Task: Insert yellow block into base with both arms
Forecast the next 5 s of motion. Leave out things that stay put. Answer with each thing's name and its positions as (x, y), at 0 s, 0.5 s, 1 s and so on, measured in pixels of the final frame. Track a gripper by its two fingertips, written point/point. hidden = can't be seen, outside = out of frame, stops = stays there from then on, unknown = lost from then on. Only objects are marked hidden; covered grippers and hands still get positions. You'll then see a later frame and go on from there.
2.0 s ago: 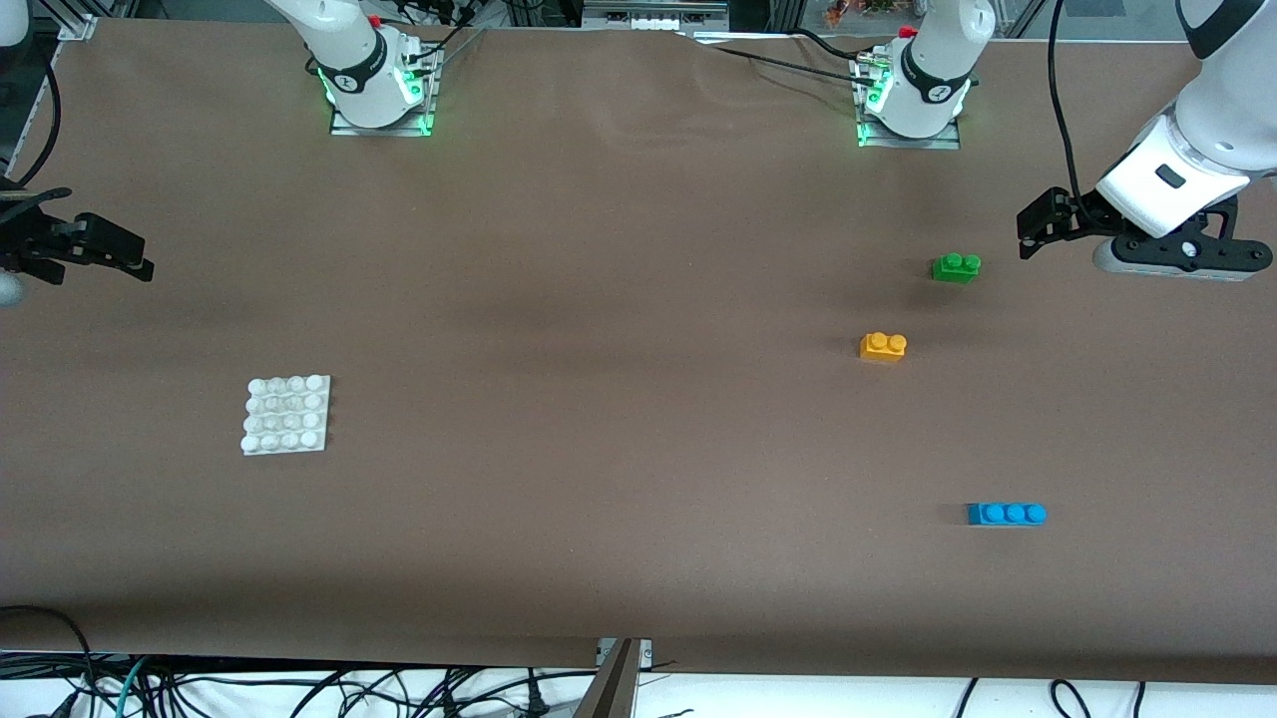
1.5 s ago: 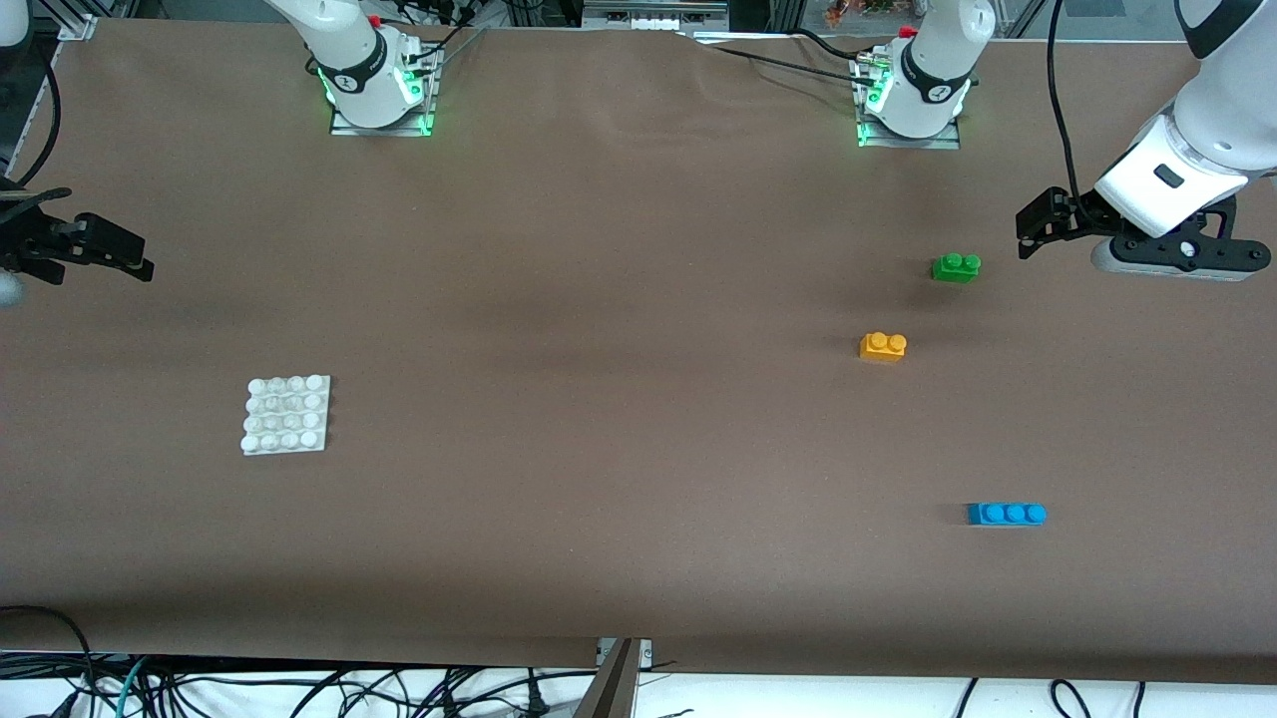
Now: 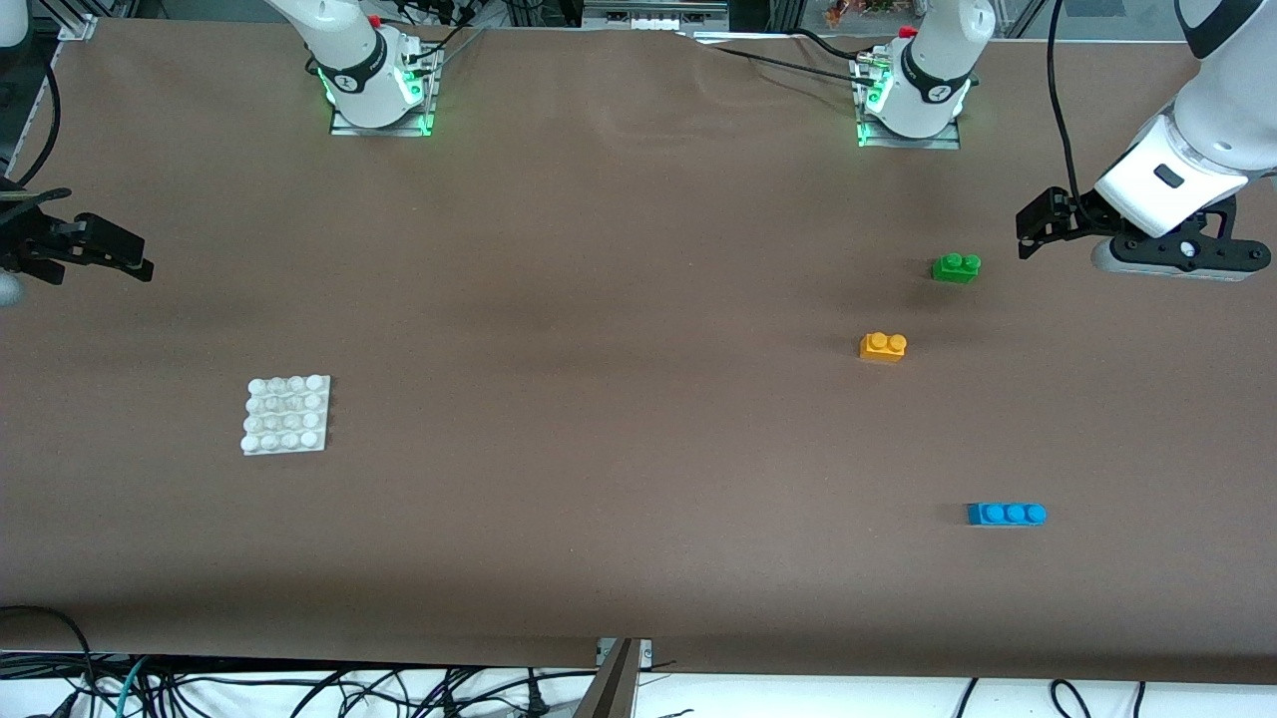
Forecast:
white studded base plate: (287, 413) (287, 413) (287, 413) (287, 413) (287, 413) (287, 413) (287, 413) (287, 413) (290, 413) (352, 420) (439, 412)
robot's right gripper: (64, 276)/(145, 273) (64, 276)/(145, 273) (63, 276)/(145, 273) (61, 276)/(143, 273) (110, 324)/(184, 322) (182, 394)/(244, 394) (222, 411)/(277, 411) (241, 410)/(294, 410) (250, 410)/(302, 410) (324, 419)/(375, 419) (409, 410)/(460, 412)

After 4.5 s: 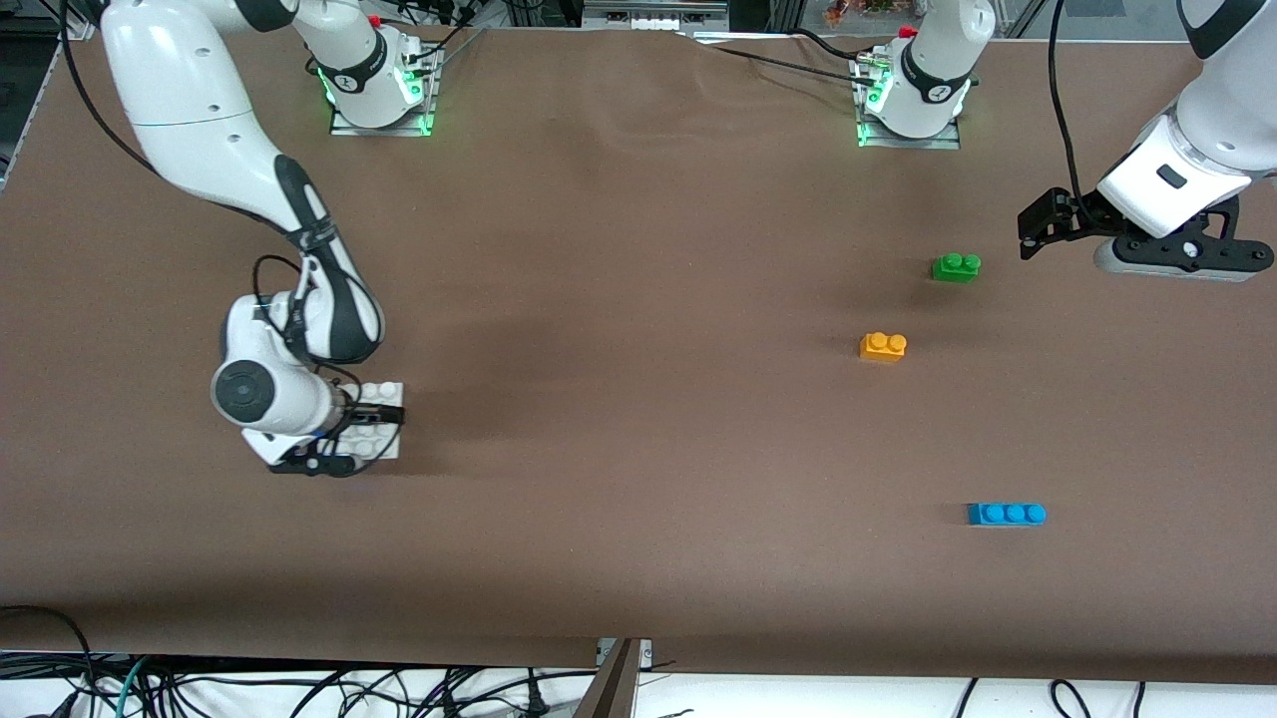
white studded base plate: (359, 421) (447, 411) (536, 391) (598, 372) (622, 362) (641, 355) stops
robot's left gripper: (1025, 252)/(1106, 258) (1027, 252)/(1107, 258) (1027, 252)/(1107, 258) (1028, 252)/(1108, 258) (1028, 253)/(1108, 258) (1029, 253)/(1109, 258) (1030, 253)/(1110, 258) (1029, 253)/(1109, 259) (1015, 257)/(1094, 264) (965, 243)/(1039, 255) (914, 335)/(978, 348)
robot's right gripper: (332, 419)/(384, 419) (417, 408)/(468, 411) (507, 388)/(558, 391) (583, 367)/(633, 370) (615, 354)/(665, 357) (617, 354)/(669, 357) (540, 378)/(604, 377) (280, 425)/(350, 426) (153, 373)/(225, 379) (32, 306)/(111, 319) outside/(83, 296)

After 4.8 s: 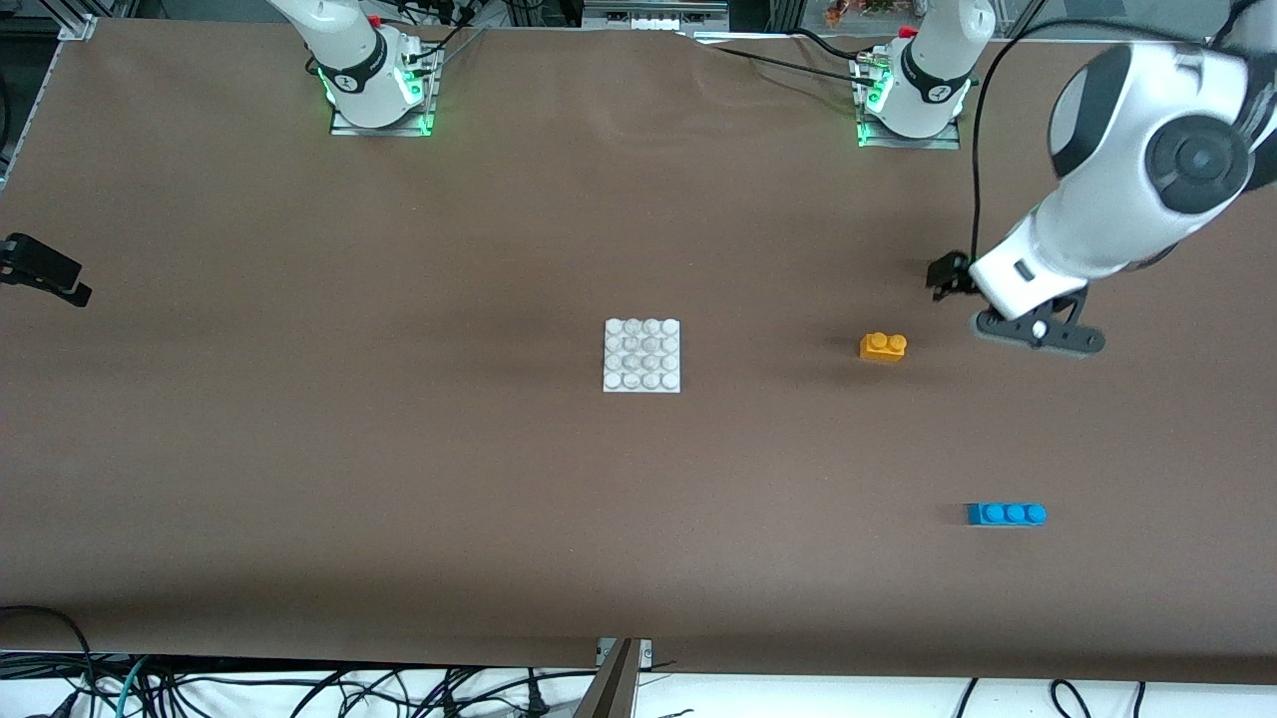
yellow block: (882, 347) (882, 347) (882, 347) (882, 347) (881, 347) (879, 349) (857, 352) hidden (674, 349) (664, 346) (650, 343)
robot's left gripper: (938, 295)/(1007, 308) (894, 347)/(953, 359) (870, 346)/(923, 357) (864, 342)/(915, 353) (864, 338)/(912, 349) (869, 341)/(901, 348) (865, 345)/(900, 354) (772, 341)/(810, 351) (669, 340)/(706, 345) (630, 332)/(665, 335) (621, 332)/(656, 335)
robot's right gripper: outside/(82, 298) (7, 289)/(91, 293) (15, 292)/(98, 296) stops

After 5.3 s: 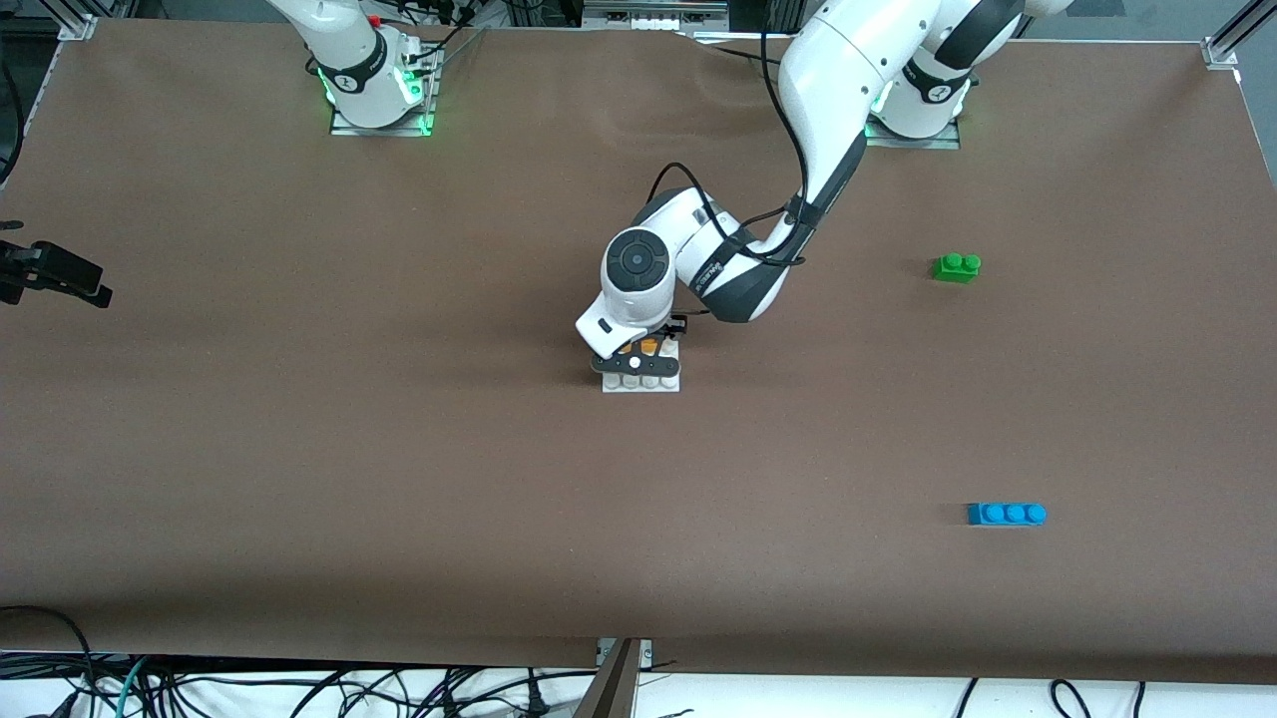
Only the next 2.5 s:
robot's left gripper: (623, 333)/(657, 336) (612, 335)/(663, 338) (656, 336)/(718, 334) (834, 311)/(909, 303) (1006, 281)/(1087, 280) (1008, 262)/(1084, 261)

